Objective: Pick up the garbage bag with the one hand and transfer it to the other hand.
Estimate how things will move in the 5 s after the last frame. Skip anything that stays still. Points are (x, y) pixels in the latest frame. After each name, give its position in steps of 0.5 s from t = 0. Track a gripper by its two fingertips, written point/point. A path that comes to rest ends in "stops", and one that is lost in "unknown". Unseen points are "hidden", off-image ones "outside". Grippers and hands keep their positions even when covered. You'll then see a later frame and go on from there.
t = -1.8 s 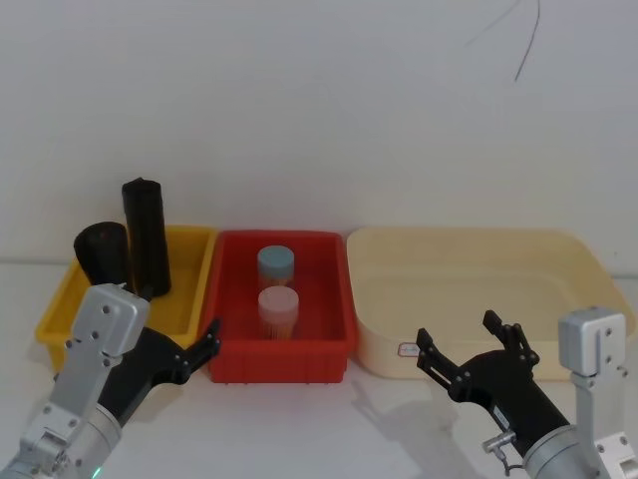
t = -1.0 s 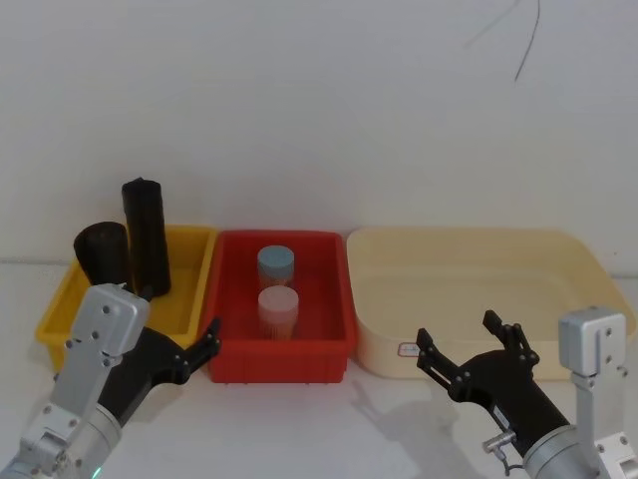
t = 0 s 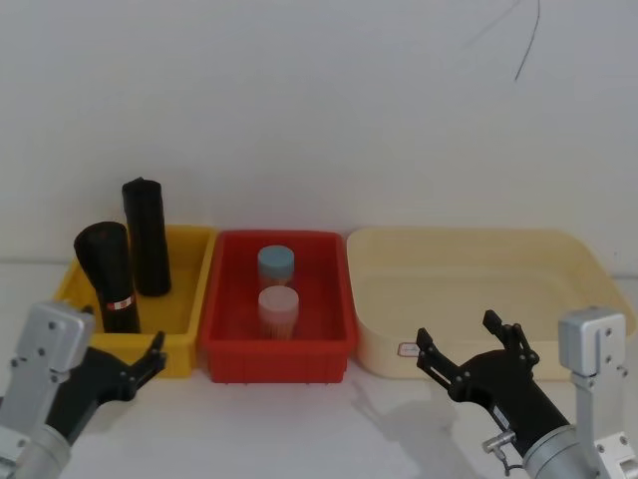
black garbage bag roll with red label: (110, 280) (110, 280) (110, 280) (110, 280) (110, 280) (110, 280) (110, 280) (121, 276) (138, 264) (196, 224) (262, 198)
robot's left gripper: (89, 309)/(158, 336) (30, 297)/(103, 318) (39, 281)/(109, 300) (61, 267)/(127, 285) (73, 250)/(137, 269) (73, 241)/(136, 258) (75, 243)/(131, 257) (96, 249)/(128, 257) (128, 231)/(156, 241) (185, 173)/(214, 188) (269, 153)/(296, 174)

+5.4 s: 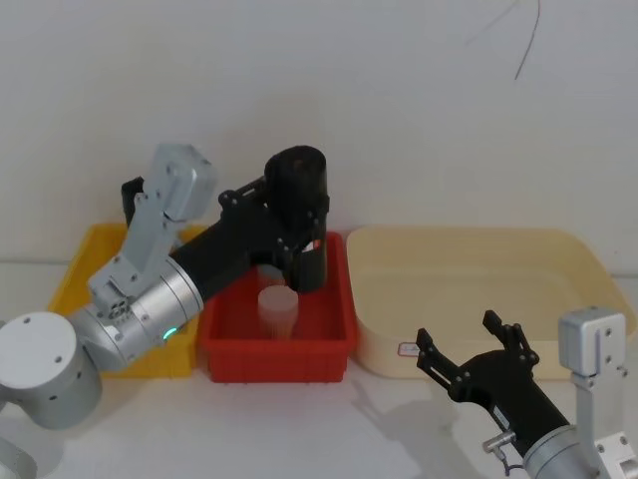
black garbage bag roll with red label: (299, 218) (307, 234) (309, 239) stops
robot's left gripper: (300, 178)/(326, 199) (309, 194)/(334, 215) (311, 199)/(336, 220) stops
robot's right gripper: (419, 336)/(483, 317) (418, 336)/(481, 316) (382, 333)/(443, 303) (335, 331)/(392, 295) (319, 321)/(375, 286) (300, 315)/(354, 277) (283, 312)/(336, 272) (268, 307)/(320, 267) (261, 297)/(314, 259) (266, 289)/(319, 255) (278, 280)/(310, 261)

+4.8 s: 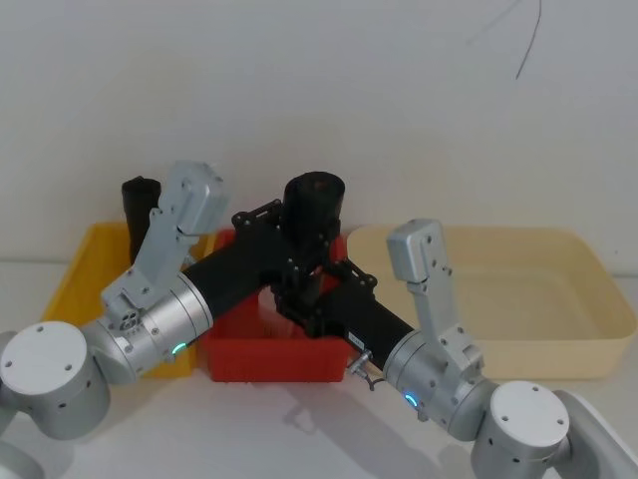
black garbage bag roll with red label: (306, 242) (311, 242) (318, 236) (349, 224) (379, 212) (426, 211) (457, 235) (450, 290) stops
robot's left gripper: (312, 201)/(337, 222) (313, 201)/(337, 222) (307, 196)/(342, 226) (298, 190)/(350, 234) (298, 190)/(351, 235) (298, 190)/(351, 235) (298, 190)/(351, 235) (298, 190)/(351, 235) (272, 181)/(327, 223) (193, 155)/(255, 194) (117, 142)/(185, 176)
robot's right gripper: (272, 284)/(314, 258) (289, 279)/(319, 263) (301, 274)/(331, 259) (303, 265)/(333, 251) (343, 245)/(372, 234) (410, 241)/(440, 234) (439, 249)/(474, 242) (441, 256)/(495, 246) (444, 256)/(497, 246) (445, 256)/(499, 247) (445, 246)/(499, 236)

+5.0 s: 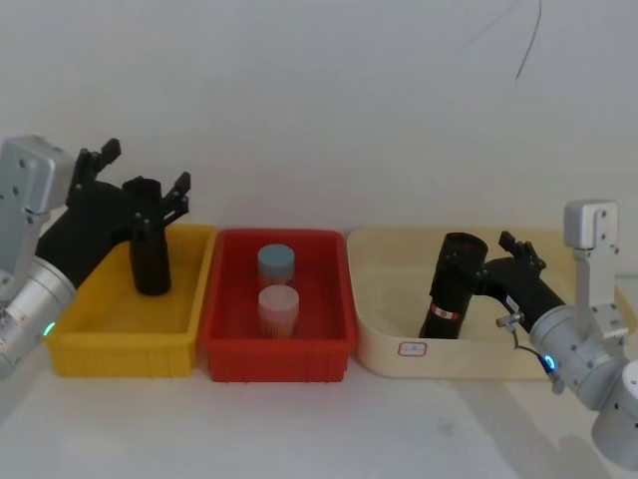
robot's left gripper: (117, 142)/(185, 176) (92, 138)/(162, 171) (84, 137)/(155, 170) stops
robot's right gripper: (445, 246)/(499, 236) (430, 207)/(487, 193) (380, 218)/(435, 199) (326, 268)/(375, 241) (289, 298)/(336, 265) (272, 308)/(318, 273) (263, 316)/(309, 280) (263, 315)/(308, 281) (262, 317)/(307, 284) (257, 318)/(294, 293) (256, 309)/(286, 290)

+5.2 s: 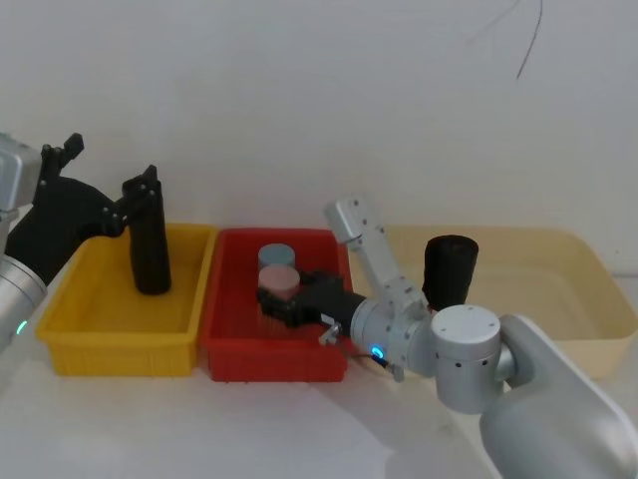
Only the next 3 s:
toothpick jar with pink lid: (278, 299) (318, 240) (349, 229) (379, 231) (382, 290) stops
robot's right gripper: (258, 295)/(289, 276) (299, 228)/(332, 213) (343, 201)/(377, 188) (364, 221)/(397, 211) (375, 219)/(423, 206) (374, 198)/(426, 182) (365, 188)/(419, 171)

